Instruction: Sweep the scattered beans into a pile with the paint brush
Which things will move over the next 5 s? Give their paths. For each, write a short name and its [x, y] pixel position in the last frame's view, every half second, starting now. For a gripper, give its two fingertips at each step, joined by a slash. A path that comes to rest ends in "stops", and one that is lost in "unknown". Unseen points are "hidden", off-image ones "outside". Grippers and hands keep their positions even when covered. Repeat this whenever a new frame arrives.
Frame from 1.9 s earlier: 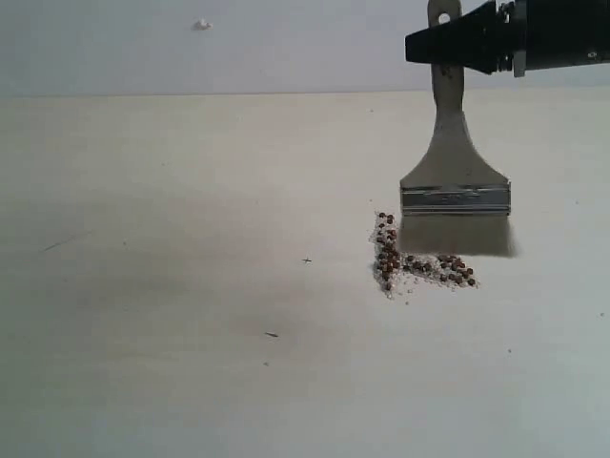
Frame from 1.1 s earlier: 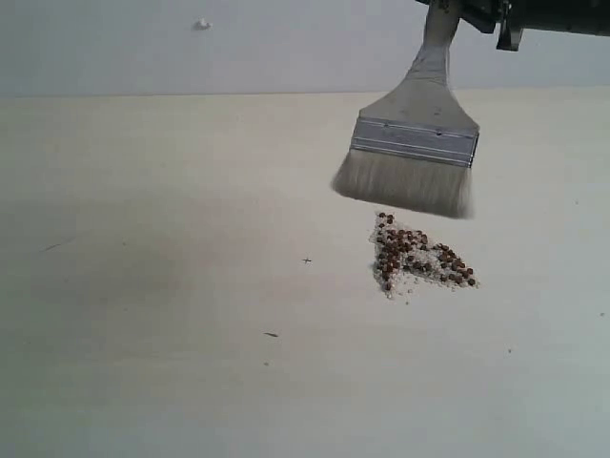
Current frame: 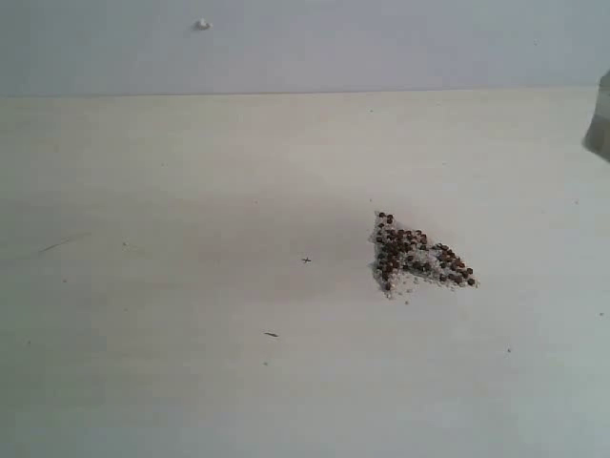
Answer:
wide wooden paint brush: [608, 119] hidden [593, 194] [591, 194] [543, 210] [518, 222] [478, 224] [458, 220] [454, 212] [450, 204] [447, 197]
brown beans and white grains: [414, 257] [414, 257] [414, 257] [414, 257] [414, 257] [414, 257] [404, 257] [396, 257] stops
robot's right gripper: outside outside outside outside [582, 92]/[593, 94] [554, 112]/[565, 114] [519, 125]/[528, 127] [492, 122]/[500, 125] [512, 72]/[522, 74] [563, 44]/[575, 45] [468, 90]/[477, 90]

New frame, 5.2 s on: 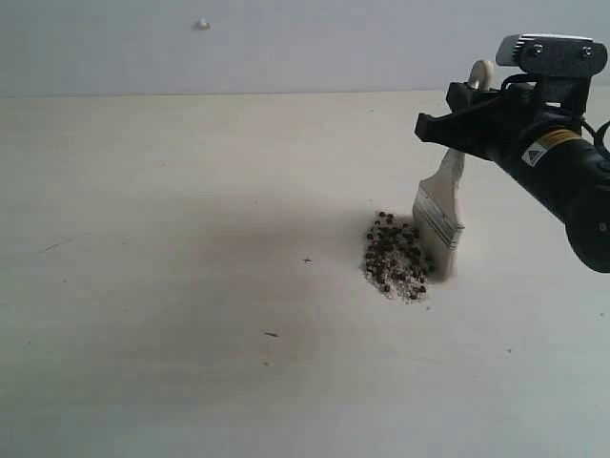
wide wooden paint brush: [445, 194] [445, 193] [445, 184] [457, 166] [447, 175] [433, 186] [435, 174] [456, 151] [431, 132] [412, 126] [402, 139]
robot's right gripper: [451, 93]/[460, 92] [444, 109]/[455, 108] [445, 109]/[454, 109] [458, 82]/[468, 82] [465, 100]/[475, 100] [438, 110]/[447, 111] [444, 88]/[453, 88] [473, 72]/[484, 71] [461, 81]/[471, 79] [393, 43]/[398, 39] [374, 72]/[376, 69]

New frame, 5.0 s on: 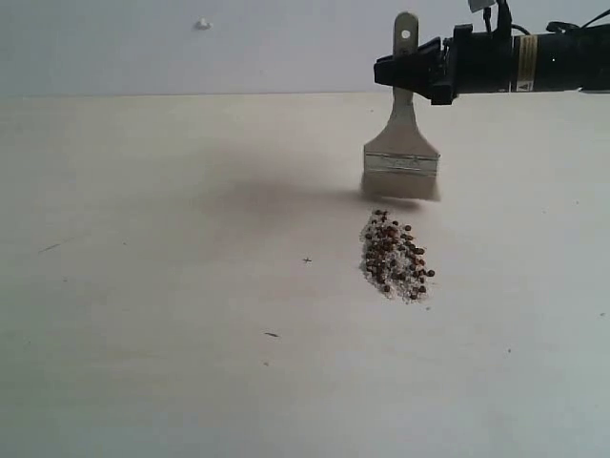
wide wooden paint brush: [402, 139] [391, 155] [398, 172] [402, 167] [405, 149] [409, 147] [413, 150] [417, 164] [419, 221] [410, 233] [403, 225]
robot's right gripper: [374, 72]/[376, 69] [371, 85]/[373, 83] [370, 109]/[372, 108] [371, 107]/[373, 106] [374, 76]/[376, 74] [374, 102]/[376, 101] [379, 31]/[382, 28] [384, 85]/[387, 82] [379, 150]/[381, 145] [371, 175]/[373, 171] [370, 147]/[372, 143]

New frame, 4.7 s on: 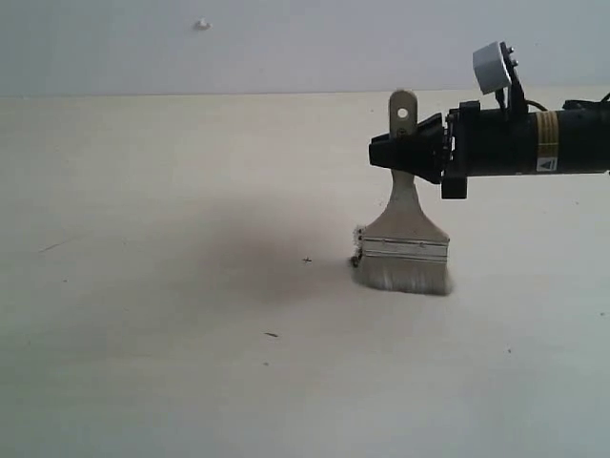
wide wooden paint brush: [403, 225] [403, 225] [411, 177] [493, 184] [569, 208] hidden hidden [591, 277] [561, 275] [524, 273] [528, 272]
robot's right gripper: [370, 152]/[372, 147] [370, 145]/[372, 142] [380, 83]/[382, 81] [471, 75]/[478, 74] [556, 101]/[566, 103] [548, 101]/[557, 101] outside [583, 180]/[593, 179] [443, 200]/[449, 202] [480, 193]/[486, 196] [486, 198]/[497, 203]

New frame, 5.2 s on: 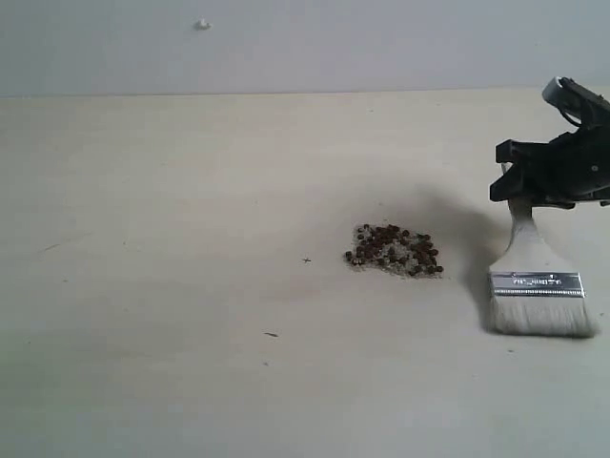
robot's right gripper: [491, 193]/[511, 200] [529, 161]/[549, 168] outside outside outside outside outside stops

